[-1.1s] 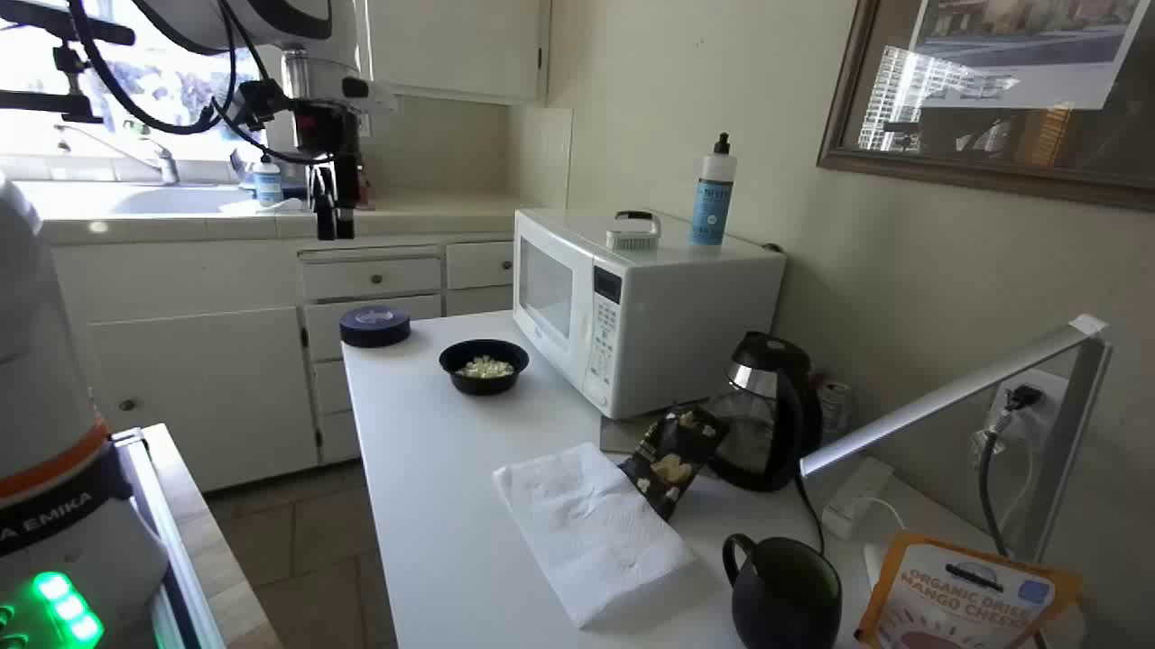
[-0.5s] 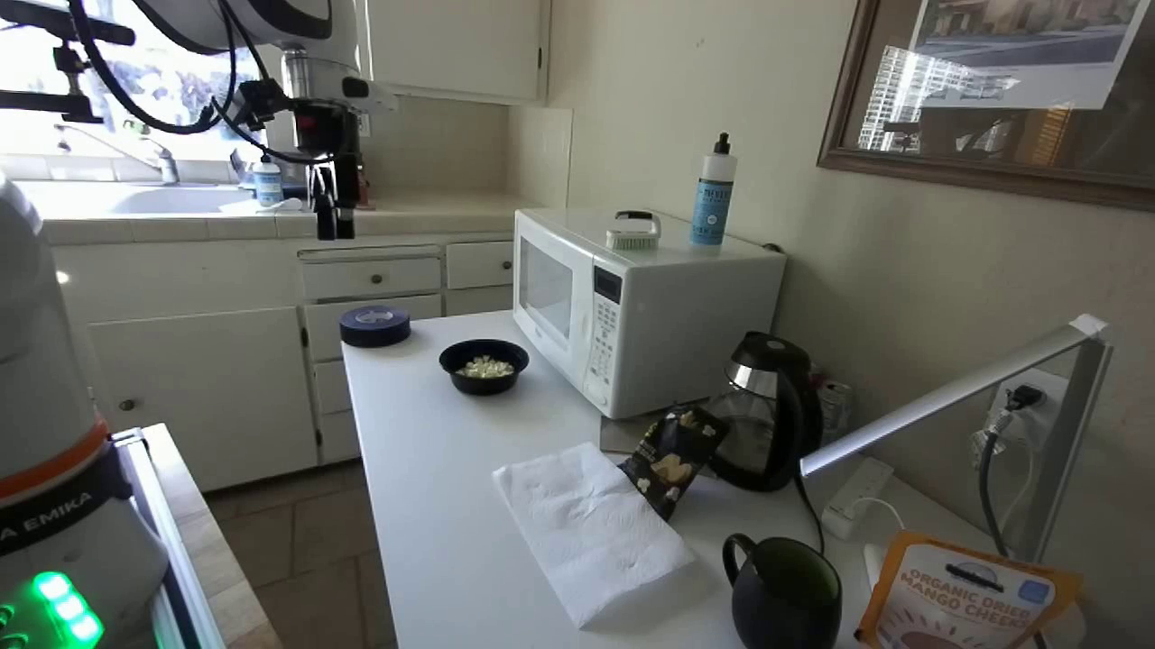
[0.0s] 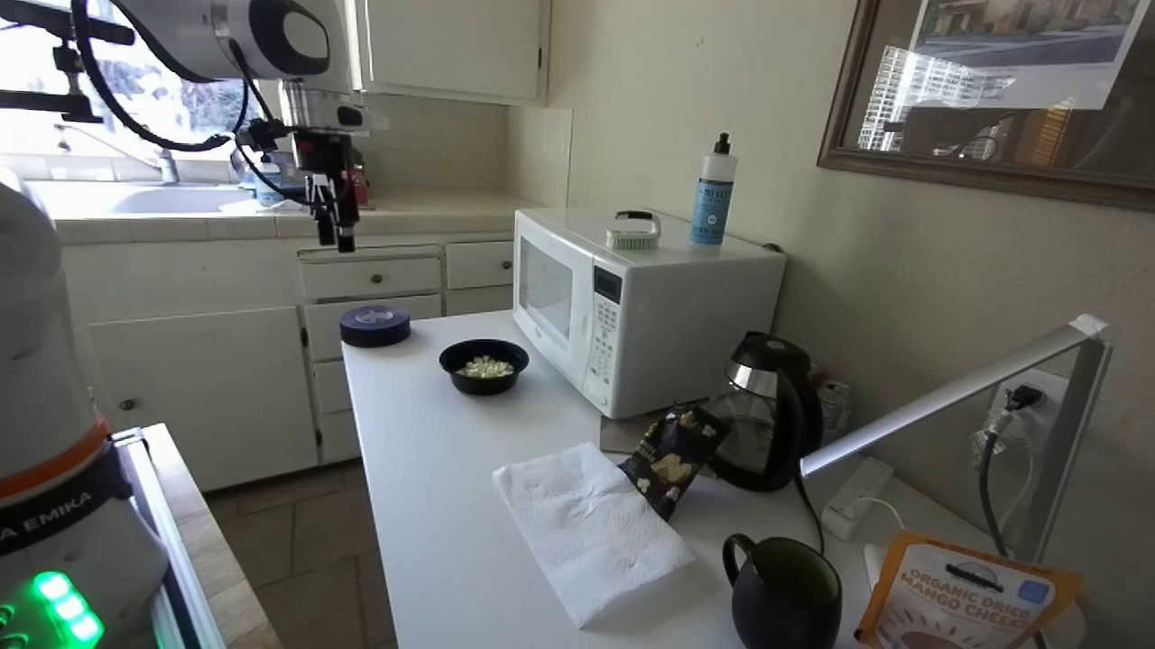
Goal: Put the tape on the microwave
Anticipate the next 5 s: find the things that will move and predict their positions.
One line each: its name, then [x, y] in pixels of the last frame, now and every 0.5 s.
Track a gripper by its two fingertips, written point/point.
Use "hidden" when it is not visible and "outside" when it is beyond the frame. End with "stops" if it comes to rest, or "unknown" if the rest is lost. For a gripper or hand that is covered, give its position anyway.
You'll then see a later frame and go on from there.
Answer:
dark tape roll: [375, 326] [375, 326] [375, 326] [375, 326] [375, 326] [375, 326] [381, 317] [386, 307] [392, 297] [417, 239] [442, 181]
gripper: [350, 251]/[330, 245] [356, 283]/[343, 273] [349, 312]/[337, 301] [355, 317]/[344, 306] [361, 317]/[350, 305] [373, 330]/[365, 315] [378, 337]/[372, 322] [378, 335]/[376, 327] [394, 308]/[394, 300] [407, 249]/[408, 244] [434, 182]/[437, 179]

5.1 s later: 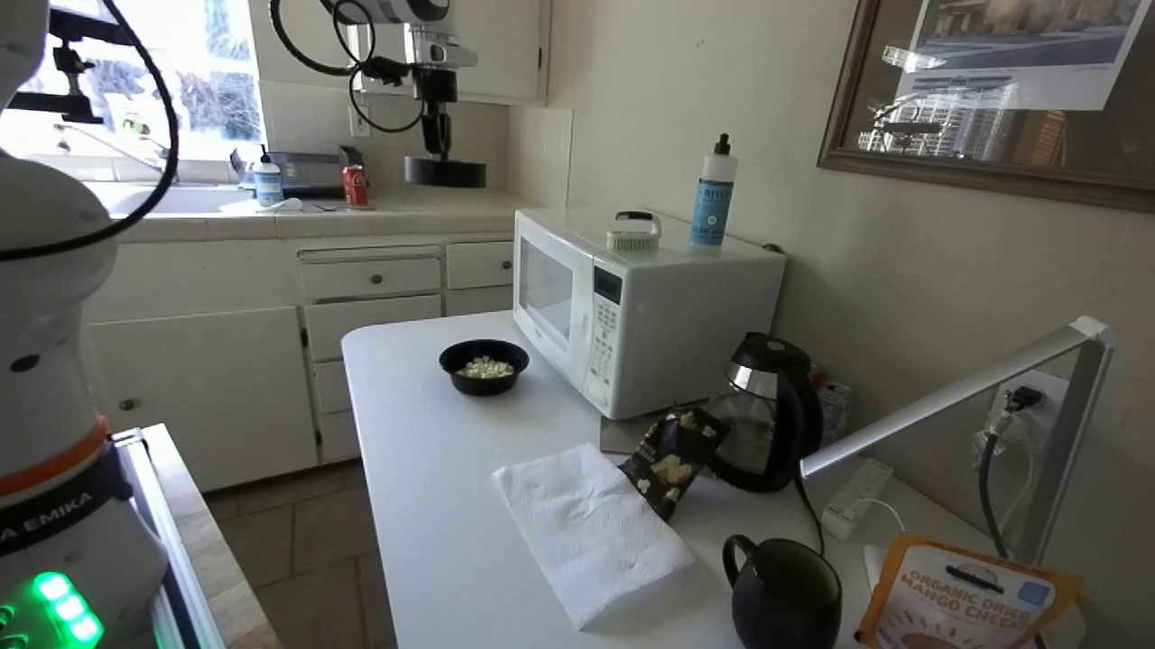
dark tape roll: [446, 173] [507, 167] [534, 199] [559, 176] [572, 172] [571, 188] [577, 201] [586, 204] [590, 209] stops
gripper: [441, 174]/[445, 171] [495, 167]/[505, 165] [509, 204]/[524, 201] [534, 180]/[550, 175] [545, 181]/[560, 175] [544, 193]/[559, 187] [550, 214]/[564, 207] [565, 215]/[579, 207] [566, 206]/[590, 191] [545, 176]/[573, 165] [539, 122]/[556, 114]

